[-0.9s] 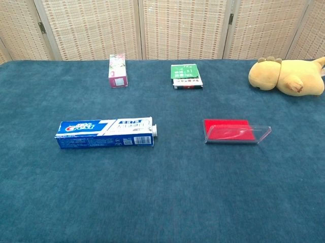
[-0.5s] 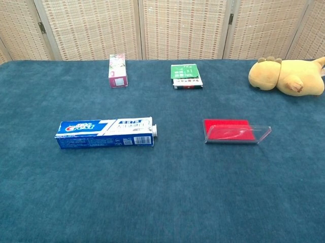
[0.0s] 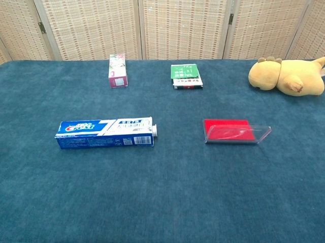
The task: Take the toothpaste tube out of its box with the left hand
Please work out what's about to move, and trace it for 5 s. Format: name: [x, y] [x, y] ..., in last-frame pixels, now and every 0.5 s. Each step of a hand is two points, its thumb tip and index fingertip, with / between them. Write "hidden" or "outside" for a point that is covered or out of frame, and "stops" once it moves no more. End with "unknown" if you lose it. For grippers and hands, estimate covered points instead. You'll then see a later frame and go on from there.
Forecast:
blue and white toothpaste box: [105, 133] [105, 133] [105, 133] [105, 133] [105, 133] [105, 133] [105, 134] [105, 134] [101, 135] [103, 123] [100, 103]
toothpaste tube with white cap: [125, 132] [125, 132] [125, 132] [125, 132] [125, 132] [125, 132] [125, 133] [125, 133] [122, 133] [124, 126] [128, 118]
left robot hand: outside [0, 143]/[10, 92] [30, 143]/[44, 95] [53, 145]/[68, 100] [67, 146]/[80, 105] [73, 145]/[83, 110] [73, 147]/[82, 118] [74, 148]/[80, 122] [69, 148]/[76, 122] [68, 129]/[77, 103] [64, 100]/[79, 74]

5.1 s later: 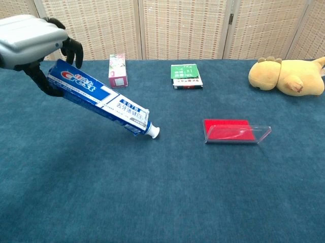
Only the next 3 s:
blue and white toothpaste box: [99, 98] [83, 77] [57, 39] [49, 34] [71, 63] [108, 112] [115, 133]
toothpaste tube with white cap: [128, 116] [131, 113] stops
left robot hand: [62, 94]/[79, 67] [46, 70]/[66, 44] [21, 29]/[43, 7] [12, 24]/[32, 4] [33, 56]/[47, 25] [63, 109]/[77, 75] [38, 112]/[63, 61]

